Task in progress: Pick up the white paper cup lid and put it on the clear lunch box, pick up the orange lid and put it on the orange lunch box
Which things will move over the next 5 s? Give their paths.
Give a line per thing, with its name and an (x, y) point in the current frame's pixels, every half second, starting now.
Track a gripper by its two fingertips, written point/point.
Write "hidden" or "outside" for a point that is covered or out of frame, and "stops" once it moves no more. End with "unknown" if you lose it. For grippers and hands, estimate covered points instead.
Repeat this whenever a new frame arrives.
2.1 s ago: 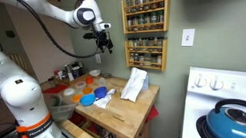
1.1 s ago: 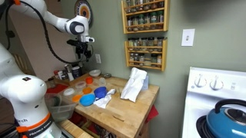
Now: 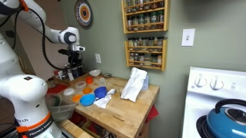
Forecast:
white paper cup lid: (69, 92) (69, 92) (69, 92) (69, 92) (69, 92) (69, 92) (69, 92) (69, 92) (69, 91) (70, 89) (74, 84)
gripper: (79, 70)/(73, 68) (74, 75)/(69, 74) (70, 80)/(65, 78) (68, 87)/(63, 85) (69, 91)/(64, 88) (70, 92)/(66, 90) (71, 93)/(67, 90) (71, 93)/(67, 90) (71, 92)/(67, 89) (69, 89)/(65, 87) (72, 81)/(68, 80)

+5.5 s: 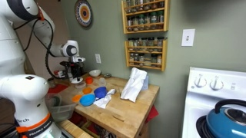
white paper cup lid: (77, 80) (78, 82) (80, 83) stops
gripper: (79, 81)/(75, 79) (81, 83)/(78, 81) (82, 83)/(78, 81) (82, 82)/(79, 80) (82, 82)/(79, 80) (82, 82)/(79, 80) (83, 82)/(79, 80) (82, 83)/(78, 81) (80, 84)/(76, 83) (79, 86)/(74, 84) (79, 86)/(74, 84)

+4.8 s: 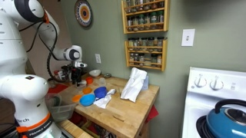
gripper: (79, 86)/(74, 85) (79, 83)/(75, 81) (81, 81)/(76, 79) (83, 82)/(78, 80) (84, 83)/(79, 81) (84, 82)/(80, 80) (83, 82)/(78, 81) stops

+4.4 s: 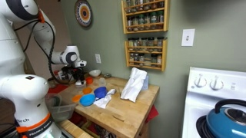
gripper: (83, 84)/(78, 81) (83, 84)/(78, 81) (83, 84)/(78, 81) (82, 83)/(77, 81) (80, 83)/(75, 81) (80, 82)/(74, 80) (79, 81)/(73, 79) (78, 81)/(71, 79) (78, 80)/(71, 78) (75, 85)/(68, 84) (77, 85)/(69, 84)

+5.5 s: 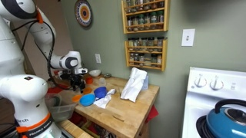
orange lid: (77, 99) (77, 99) (77, 99) (77, 99) (77, 98) (77, 98) (78, 96) (80, 91) (82, 88) (84, 88) (85, 88)
gripper: (82, 93)/(75, 91) (82, 94)/(75, 92) (81, 97)/(74, 95) (81, 100)/(73, 98) (80, 99)/(74, 98) (80, 99)/(74, 98) (81, 97)/(75, 95) (83, 92)/(77, 91) (86, 89)/(80, 87) (87, 89)/(81, 87) (88, 89)/(82, 88)

